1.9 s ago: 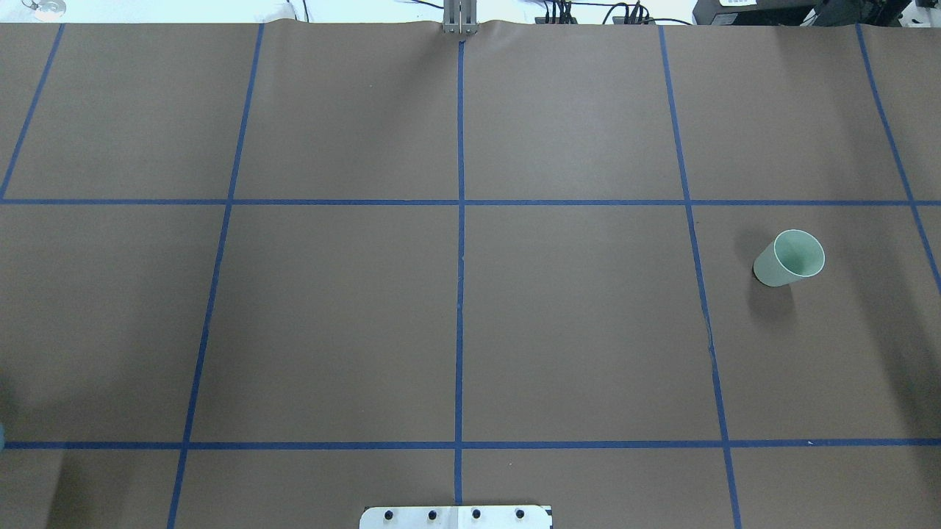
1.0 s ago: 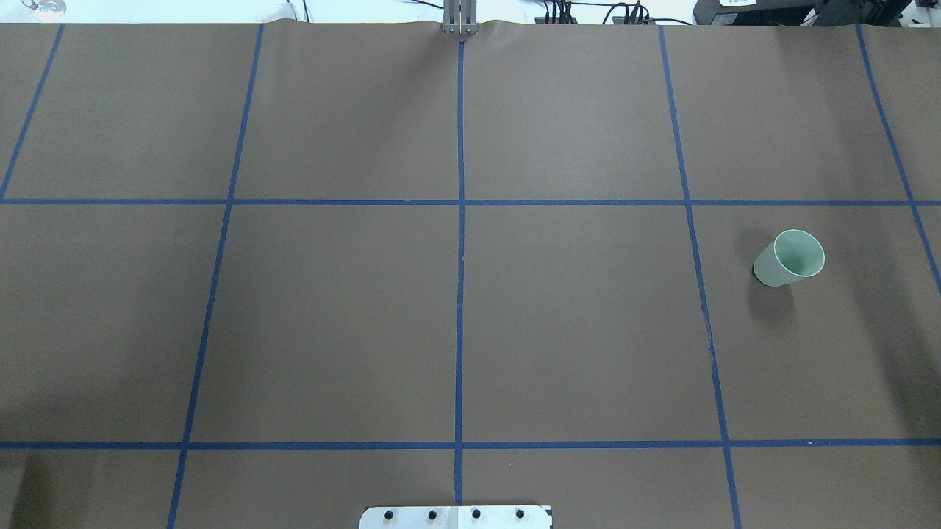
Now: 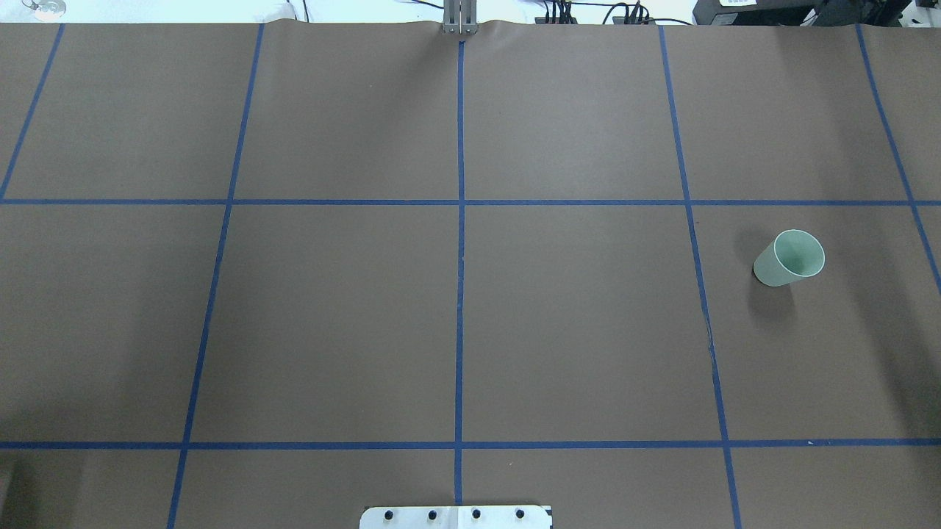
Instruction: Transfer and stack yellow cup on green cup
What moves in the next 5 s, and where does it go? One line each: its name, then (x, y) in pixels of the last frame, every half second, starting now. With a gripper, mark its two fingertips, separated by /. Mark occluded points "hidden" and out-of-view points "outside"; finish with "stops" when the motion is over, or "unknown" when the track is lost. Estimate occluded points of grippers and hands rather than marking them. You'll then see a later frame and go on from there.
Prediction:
yellow cup: hidden hidden hidden hidden hidden hidden hidden (114, 95) (186, 113) (261, 142) (327, 176)
robot's left gripper: outside outside outside outside outside outside outside/(41, 98) (99, 78)/(150, 79) (183, 102)/(225, 108) (255, 135)/(293, 146) (317, 159)/(347, 182)
robot's right gripper: outside outside outside outside outside outside outside outside outside (826, 117)/(878, 125) (693, 116)/(745, 130)

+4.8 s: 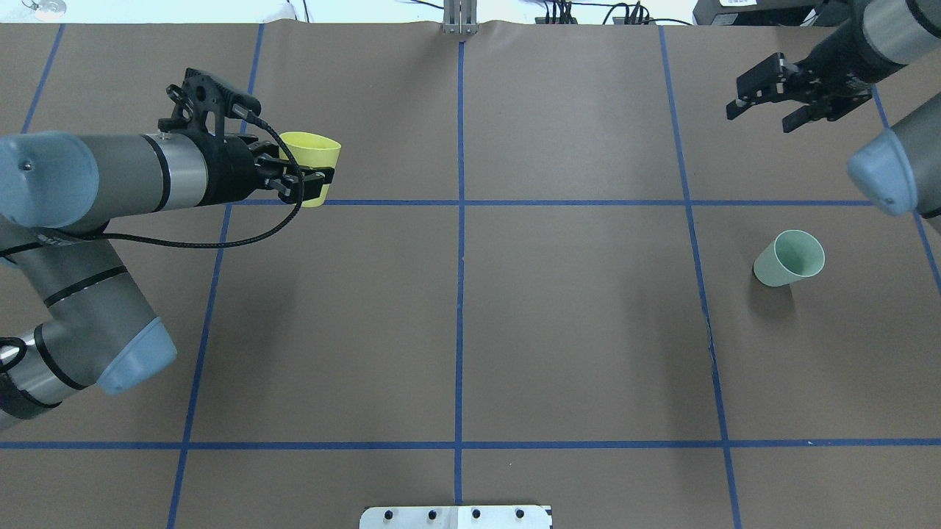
yellow cup: (309, 168) (355, 190) (394, 209) (431, 226) (468, 244) (484, 250) stops
robot's left gripper: (297, 152)/(331, 172) (350, 175)/(374, 201) (392, 194)/(411, 223) (432, 219)/(448, 251) (469, 233)/(485, 266) (480, 236)/(496, 270) (483, 234)/(499, 268) (484, 233)/(500, 267) (480, 235)/(494, 269) (482, 239)/(496, 272) (486, 241)/(500, 274)
robot's right gripper: (734, 114)/(786, 125) (635, 127)/(688, 140) (551, 168)/(603, 172) (514, 201)/(566, 200) (500, 209)/(550, 209) (493, 227)/(542, 225) (490, 239)/(534, 237) (492, 240)/(532, 239) stops

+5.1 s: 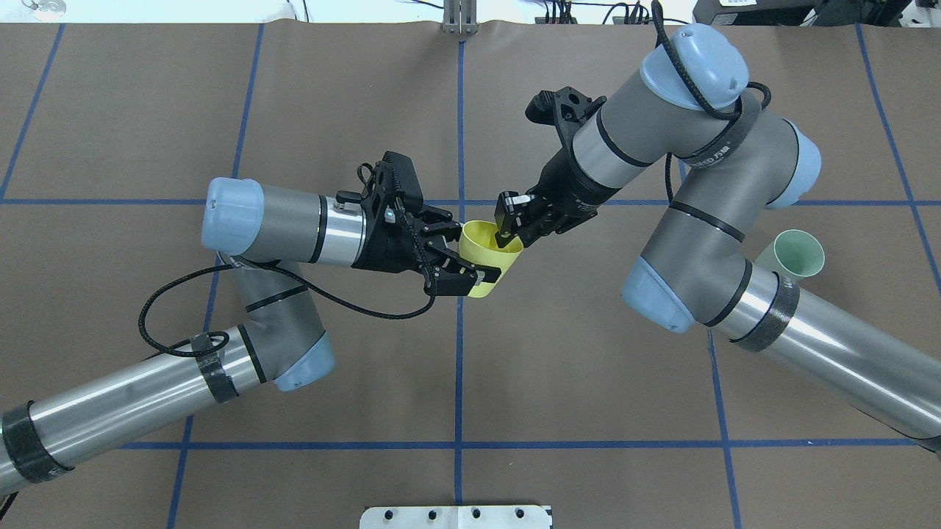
yellow cup: (488, 257) (489, 257) (489, 257) (490, 257) (492, 257) (513, 240) (544, 212) (581, 186) (648, 168) (710, 160) (752, 187)
robot's left gripper: (487, 241)/(500, 274) (489, 240)/(503, 273) (489, 240)/(502, 273) (489, 239)/(504, 273) (485, 233)/(506, 275) (484, 229)/(507, 268) (481, 226)/(505, 263) (470, 214)/(497, 248) (457, 192)/(491, 222) (433, 163)/(476, 188) (391, 148)/(443, 169)
robot's right gripper: (497, 242)/(524, 241) (504, 243)/(517, 242) (508, 243)/(515, 243) (509, 243)/(514, 243) (511, 243)/(514, 243) (519, 245)/(521, 245) (541, 239)/(543, 239) (606, 170)/(608, 170) (669, 135)/(671, 136) (743, 150)/(745, 150) (810, 183)/(812, 183)

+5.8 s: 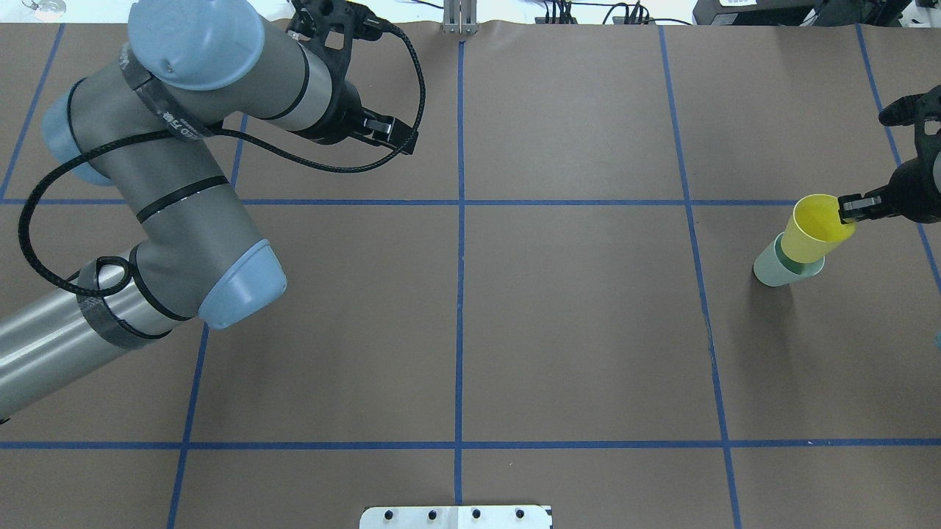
yellow cup: (816, 229) (816, 237) (817, 241) (810, 247) (798, 253) stops
robot's left gripper: (349, 128)/(407, 146) (349, 128)/(406, 146) (348, 128)/(406, 146) (348, 128)/(405, 147) (347, 128)/(405, 146) (293, 85)/(349, 107) (127, 2)/(188, 36) outside outside outside outside
robot's right gripper: (843, 217)/(846, 216) (843, 225)/(845, 225) (844, 229)/(846, 229) (838, 230)/(846, 229) (818, 227)/(872, 222) (856, 208)/(917, 203) outside outside outside outside outside

